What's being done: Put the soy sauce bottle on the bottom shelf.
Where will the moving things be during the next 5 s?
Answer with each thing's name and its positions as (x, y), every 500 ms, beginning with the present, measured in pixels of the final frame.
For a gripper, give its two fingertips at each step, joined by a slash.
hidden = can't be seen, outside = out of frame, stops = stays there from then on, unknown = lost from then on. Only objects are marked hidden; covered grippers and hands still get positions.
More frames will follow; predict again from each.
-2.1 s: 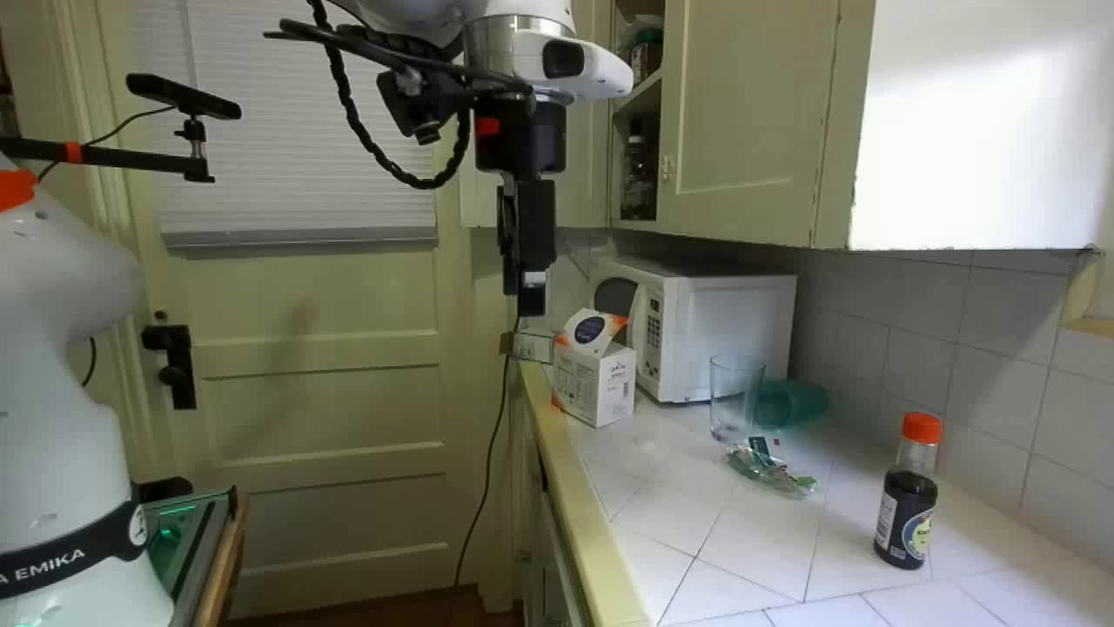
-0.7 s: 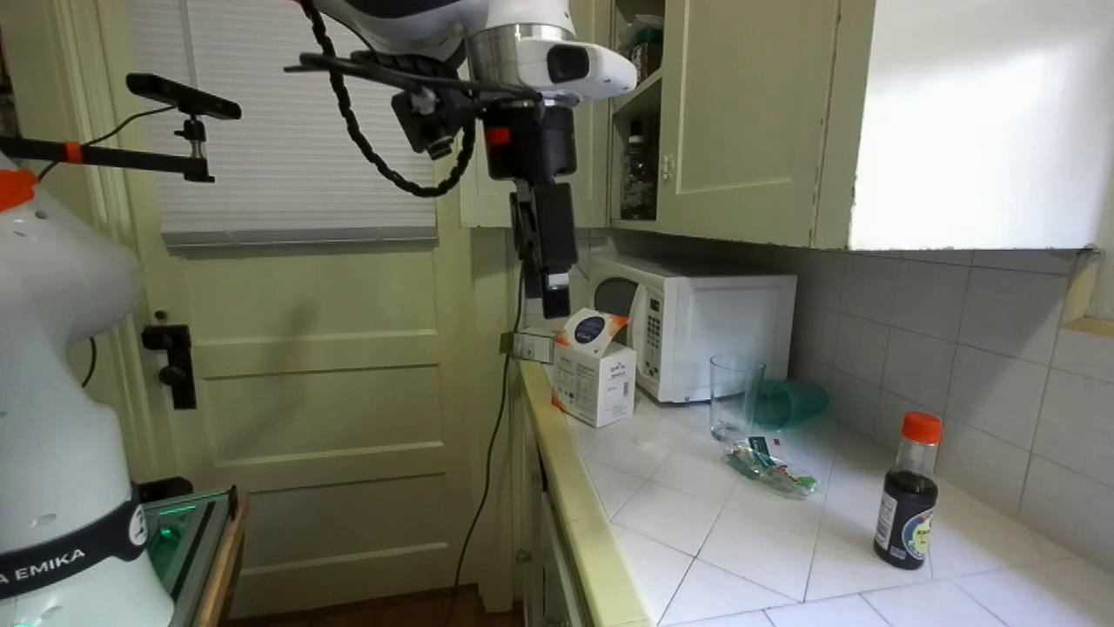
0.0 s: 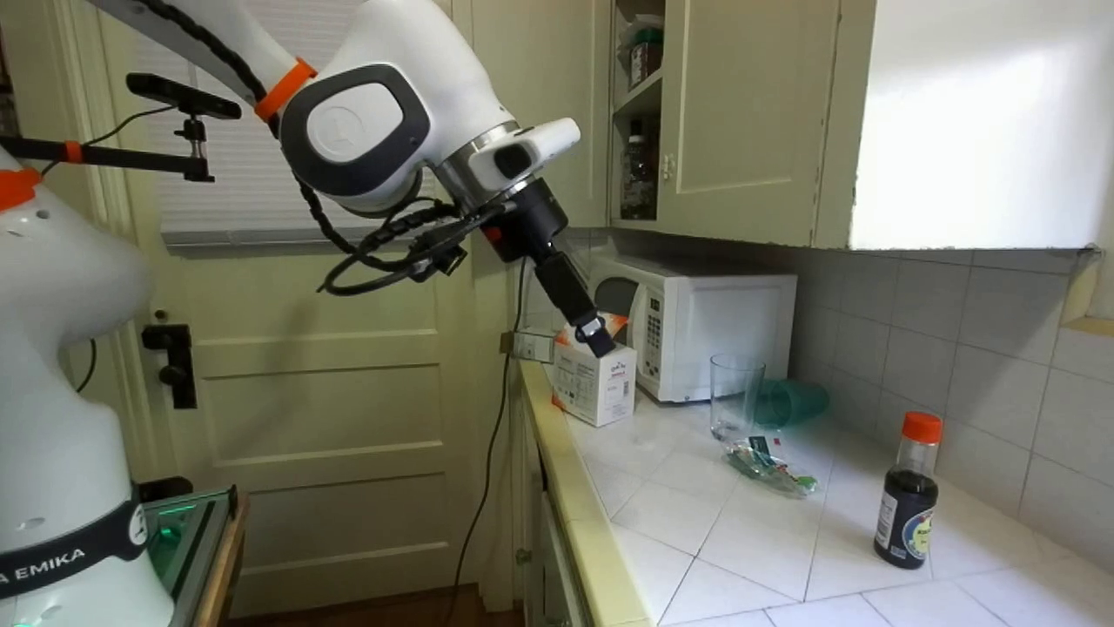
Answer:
gripper: (607, 351)/(591, 329) (639, 372)/(623, 352) (660, 372)/(642, 349) (723, 413)/(694, 377) (874, 480)/(804, 435) (897, 477)/(821, 434) (903, 487)/(828, 447) (881, 477)/(814, 444) (890, 471)/(824, 447) (918, 466)/(850, 442) (935, 450)/(868, 428)

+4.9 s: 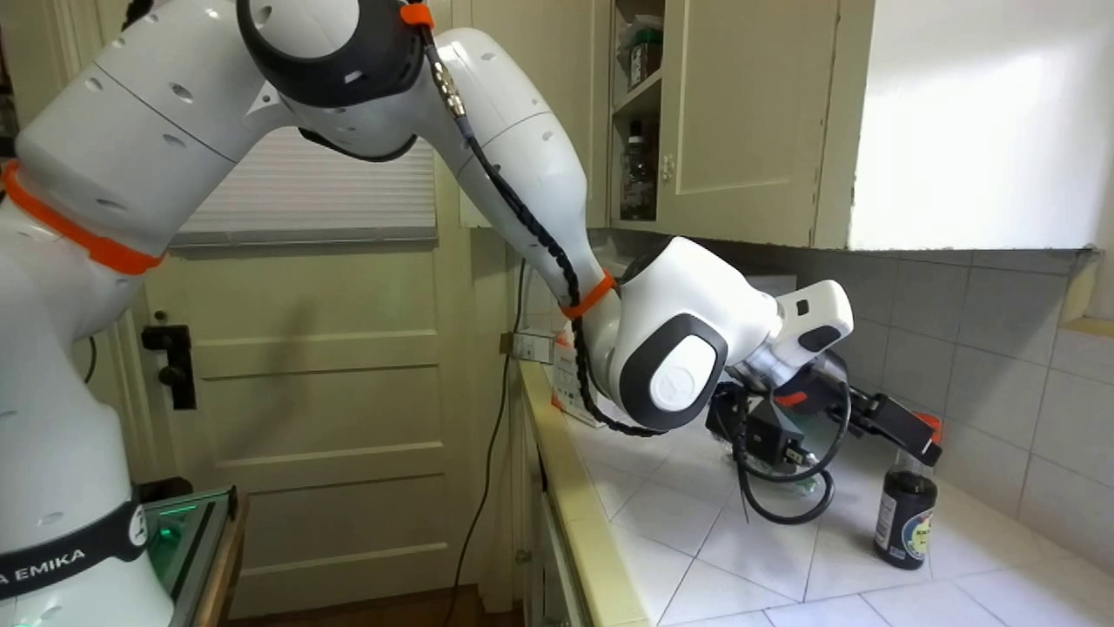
soy sauce bottle with red cap: (907, 495) (907, 495) (910, 496) (913, 498) (912, 501) (897, 505) (879, 512) (831, 482) (769, 446) (731, 418) (700, 391)
gripper: (931, 454)/(863, 431) (952, 453)/(882, 429) (953, 470)/(890, 446) (948, 459)/(908, 444) (949, 453)/(920, 443) (937, 456)/(909, 443) (912, 466)/(885, 451) (859, 439)/(836, 425) (793, 395)/(771, 386) (731, 351)/(711, 348) (728, 353)/(708, 350)

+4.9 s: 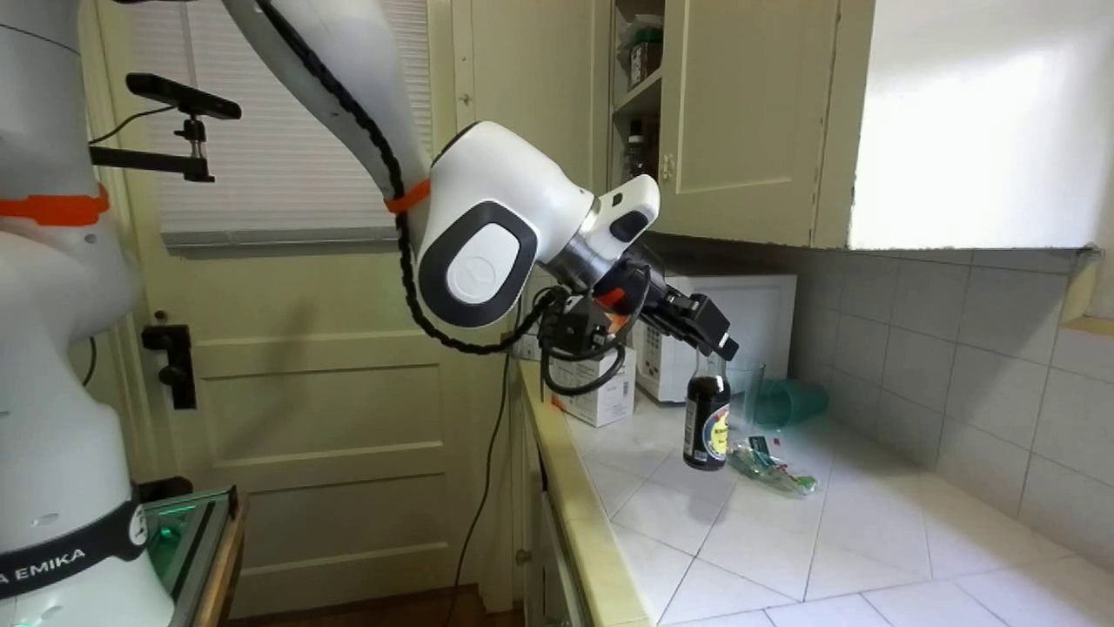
soy sauce bottle with red cap: (708, 401) (676, 363) (604, 301) (575, 244) (568, 229) (567, 211) (575, 184) (593, 171) (615, 169) stops
gripper: (730, 353)/(710, 349) (694, 323)/(675, 325) (611, 264)/(594, 269) (578, 209)/(562, 216) (568, 191)/(552, 198) (571, 187)/(556, 192) (576, 162)/(561, 167) (631, 115)/(616, 121) (634, 130)/(620, 135) (636, 148)/(623, 152) (630, 149)/(617, 154)

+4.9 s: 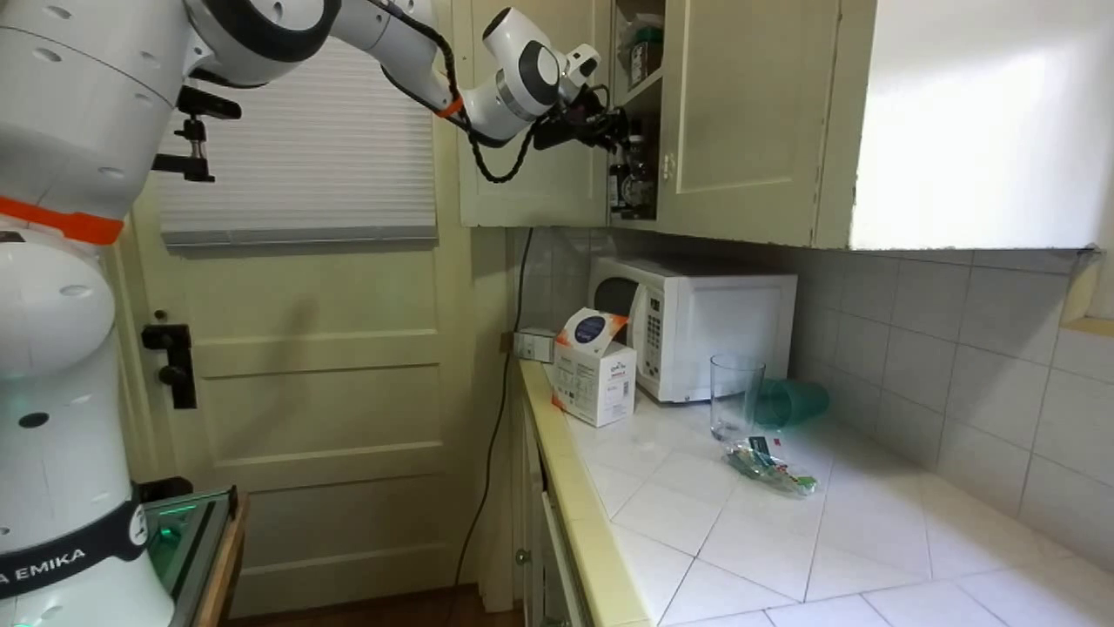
soy sauce bottle with red cap: (620, 176) (628, 178) (635, 167) (644, 173) (646, 174) stops
gripper: (629, 148)/(617, 152) (633, 156)/(621, 160) (641, 139)/(629, 144) (656, 142)/(643, 146) (662, 141)/(650, 145) (669, 146)/(657, 149) (675, 151)/(663, 154) stops

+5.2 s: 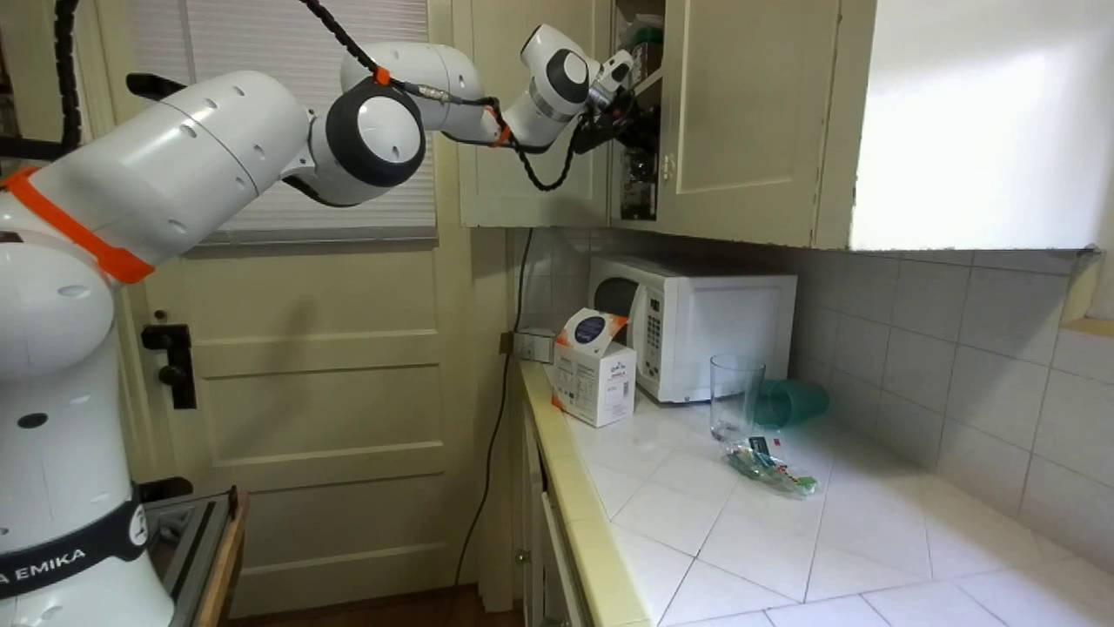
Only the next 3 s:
gripper: (680, 143)/(658, 153) (679, 139)/(654, 151) (673, 131)/(648, 144) (666, 124)/(641, 139) (642, 120)/(617, 136) (610, 121)/(584, 129) (615, 115)/(590, 125)

